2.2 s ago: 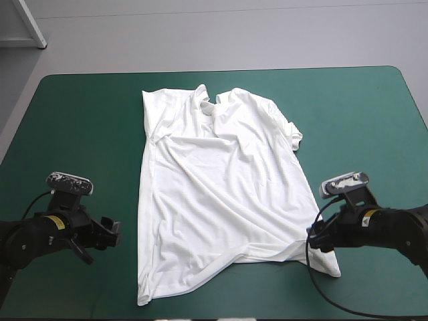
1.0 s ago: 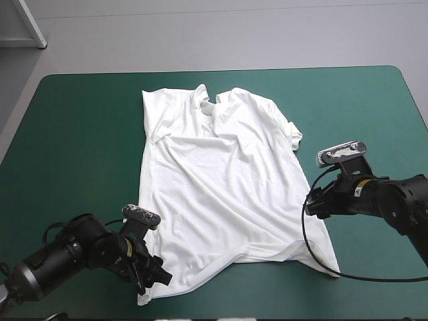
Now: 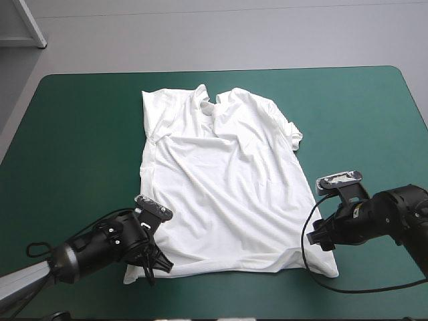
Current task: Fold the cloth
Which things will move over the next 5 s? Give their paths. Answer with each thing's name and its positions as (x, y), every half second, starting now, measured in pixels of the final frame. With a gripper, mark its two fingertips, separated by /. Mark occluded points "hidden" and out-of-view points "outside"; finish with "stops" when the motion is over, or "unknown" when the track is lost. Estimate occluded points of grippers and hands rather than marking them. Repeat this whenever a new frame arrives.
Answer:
white T-shirt: (221, 187) (225, 189) (224, 188) (219, 173) (214, 120) (228, 106) (220, 126) (205, 64) (213, 25) (213, 72) (214, 119)
left gripper: (152, 257)/(152, 261) (132, 222)/(132, 225) (132, 220)/(132, 223) (129, 193)/(129, 197) (101, 106)/(101, 110) (38, 28)/(38, 32) outside outside outside outside outside
right gripper: (314, 226)/(322, 247) (301, 233)/(308, 255) (296, 247)/(301, 264) (288, 221)/(289, 225) (292, 107)/(294, 112) outside outside outside outside outside outside

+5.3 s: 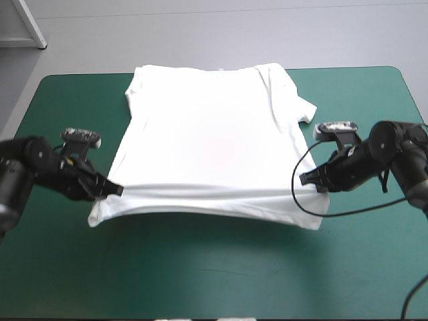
white T-shirt: (214, 146) (210, 179) (206, 201) (206, 203) (206, 203) (206, 203) (206, 203) (205, 202) (202, 185) (194, 123) (198, 89)
left gripper: (109, 194)/(108, 197) (98, 236)/(98, 240) (97, 261)/(95, 276) (113, 202)/(109, 220) (125, 159)/(122, 174) (129, 159)/(127, 168) (127, 162)/(126, 165) (125, 161)/(125, 163) (113, 130)/(112, 133) (81, 66)/(80, 69) (74, 33)/(74, 36)
right gripper: (316, 187)/(318, 190) (318, 232)/(320, 235) (321, 249)/(327, 267) (319, 241)/(328, 265) (316, 226)/(324, 249) (306, 189)/(312, 209) (290, 158)/(295, 175) (286, 153)/(289, 163) (288, 126)/(289, 129) (301, 65)/(302, 68) (307, 22)/(309, 25)

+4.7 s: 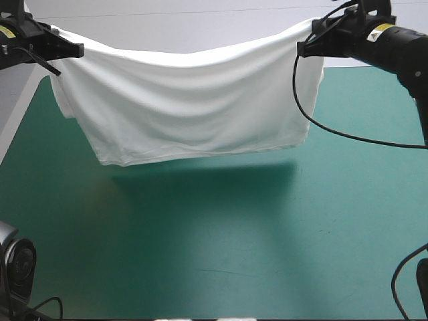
white T-shirt: (191, 96) (201, 85) (201, 61) (202, 84) (208, 130) (211, 173) (211, 188) stops
left gripper: (68, 45)/(67, 49) (78, 26)/(77, 29) (95, 15)/(94, 19) (112, 71)/(111, 74) (117, 150)/(116, 153) (110, 208)/(108, 215) (113, 191)/(107, 209) (100, 152)/(97, 167) (94, 182)/(89, 195) (103, 198)/(98, 213) (110, 199)/(104, 211)
right gripper: (307, 41)/(308, 45) (308, 11)/(309, 15) (298, 8)/(299, 12) (291, 59)/(292, 62) (299, 133)/(300, 136) (311, 199)/(313, 206) (302, 187)/(309, 205) (309, 148)/(317, 167) (307, 152)/(315, 172) stops

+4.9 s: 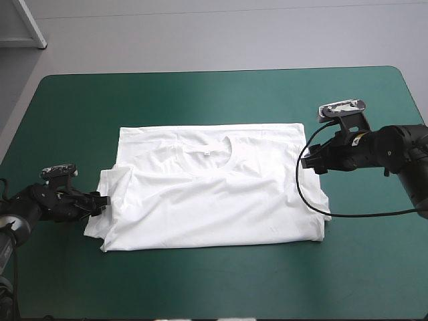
left gripper: (109, 198)/(103, 212) (113, 201)/(110, 209) (112, 205)/(111, 208) (120, 200)/(119, 203) (140, 197)/(136, 203) (170, 201)/(157, 213) (173, 171)/(158, 188) (172, 171)/(156, 188) (169, 172)/(153, 190) stops
right gripper: (308, 150)/(316, 172) (310, 150)/(319, 172) (313, 150)/(321, 173) (314, 149)/(322, 171) (315, 153)/(322, 175) (317, 165)/(324, 187) (329, 183)/(334, 203) (321, 189)/(327, 204) (323, 188)/(326, 195) (330, 185)/(331, 188) (322, 177)/(323, 180)

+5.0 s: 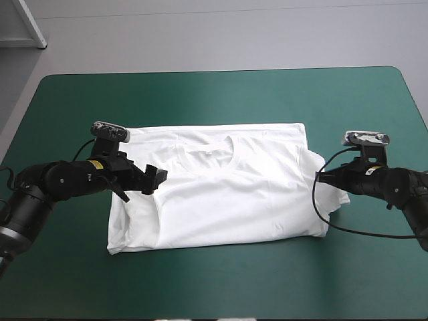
white T-shirt: (218, 186) (213, 187) (213, 187) (213, 187) (213, 187) (213, 187) (213, 187) (213, 183) (213, 173) (213, 163) (213, 156)
left gripper: (167, 173)/(152, 191) (167, 174)/(152, 192) (166, 177)/(151, 195) (136, 195)/(126, 215) (127, 221)/(119, 241) (134, 234)/(126, 252) (134, 239)/(130, 249) (131, 230)/(130, 233) (130, 199)/(129, 202) (130, 168)/(129, 171) (133, 147)/(132, 150)
right gripper: (322, 177)/(323, 180) (279, 191)/(280, 195) (275, 187)/(282, 202) (297, 201)/(305, 221) (312, 218)/(322, 241) (314, 234)/(324, 256) (304, 233)/(311, 250) (293, 217)/(298, 228) (287, 193)/(290, 200) (281, 168)/(282, 173) (276, 147)/(278, 153)

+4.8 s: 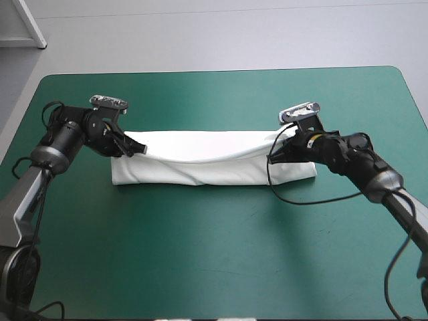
white T-shirt: (213, 157) (214, 153) (216, 151) (216, 150) (217, 149) (217, 148) (216, 148) (209, 146) (200, 142) (189, 141) (181, 141)
left gripper: (130, 151)/(129, 154) (138, 142)/(137, 144) (153, 139)/(151, 141) (178, 146)/(177, 149) (204, 154)/(203, 157) (213, 157)/(211, 160) (213, 157)/(212, 160) (213, 157)/(212, 160) (213, 157)/(211, 160) (204, 153)/(202, 156) (155, 135)/(154, 137)
right gripper: (277, 154)/(278, 158) (275, 138)/(278, 147) (283, 128)/(287, 140) (306, 128)/(309, 142) (330, 128)/(331, 144) (319, 138)/(318, 154) (300, 145)/(296, 157) (285, 136)/(283, 144) (270, 120)/(270, 123) (240, 115)/(241, 118) (214, 112)/(214, 116)

